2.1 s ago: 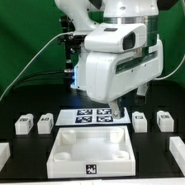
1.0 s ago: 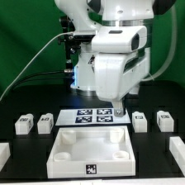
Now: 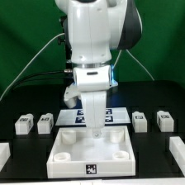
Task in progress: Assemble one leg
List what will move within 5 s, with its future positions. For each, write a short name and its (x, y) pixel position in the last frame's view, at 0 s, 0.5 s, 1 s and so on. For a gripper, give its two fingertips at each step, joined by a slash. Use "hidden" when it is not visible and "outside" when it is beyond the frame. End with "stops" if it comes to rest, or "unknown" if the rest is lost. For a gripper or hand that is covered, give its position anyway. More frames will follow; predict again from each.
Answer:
white square tabletop: (92, 152) (92, 152) (92, 153) (94, 154) (109, 158) (130, 161) (140, 161) stops
gripper: (96, 136)/(95, 124) (91, 143)/(91, 132) (91, 138)/(91, 136) (91, 138)/(91, 137) (105, 142)/(104, 141) (123, 146)/(123, 145) (131, 147)/(130, 145) (132, 153)/(129, 140) (131, 154)/(128, 139) (129, 146)/(128, 133) (150, 126)/(162, 116)

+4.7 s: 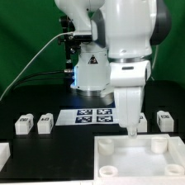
white table leg with tags: (165, 121) (165, 121) (165, 121) (165, 121) (165, 121) (165, 121) (165, 121) (166, 121) (168, 116) (168, 105) (169, 89)
gripper: (133, 137)/(135, 125) (158, 121)/(175, 112) (157, 119)/(183, 114) (162, 117)/outside (158, 116)/(183, 113) (160, 117)/outside (158, 121)/(183, 119) (163, 121)/(177, 120) (164, 121)/(176, 120) (163, 118)/(174, 116) (164, 86)/(177, 84)

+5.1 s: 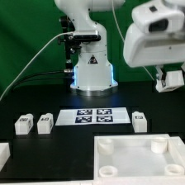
white table leg with tags: (170, 82) (166, 92) (161, 100) (158, 113) (174, 142) (175, 146) (175, 150) (175, 152) (174, 151) stops
gripper: (165, 79)/(178, 77) (156, 87)/(171, 85) (149, 89)/(166, 87) (149, 104)/(166, 102) (162, 130)/(179, 128) (166, 134)/(182, 131) (165, 141)/(181, 138) (165, 143)/(181, 141) (158, 146)/outside (155, 146)/outside (153, 138)/outside

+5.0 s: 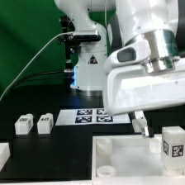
white table leg with tags: (174, 151) (174, 151) (174, 151) (173, 151) (172, 150) (172, 151) (175, 151) (176, 151) (176, 151) (178, 152) (178, 152)
gripper: (153, 138)/outside (157, 141)/outside (154, 143)/outside (158, 142)/outside (165, 139)/(183, 137) (161, 138)/(176, 142) (165, 136)/(175, 145) (160, 136)/outside (156, 140)/outside (163, 144)/outside (169, 143)/outside

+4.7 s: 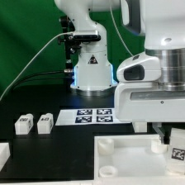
white table leg with tags: (179, 152) (177, 152) (176, 152) (175, 152) (175, 152) (175, 152) (174, 152) (174, 152) (175, 153) stops
gripper: (168, 144)/outside (175, 141)/outside (180, 141)/outside (170, 139)/outside (161, 144)/outside (153, 150)/outside (164, 147)/(183, 146) (165, 145)/(177, 151) (167, 143)/(176, 154) (168, 140)/outside (161, 145)/outside

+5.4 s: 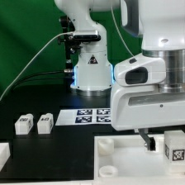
gripper: (156, 150)/outside (167, 148)/outside (168, 145)/(179, 152) (172, 144)/(177, 153) (170, 140)/outside (161, 145)/outside (156, 153)/outside (166, 149)/outside (168, 145)/(180, 153) (169, 143)/(170, 152) (169, 142)/(167, 152)

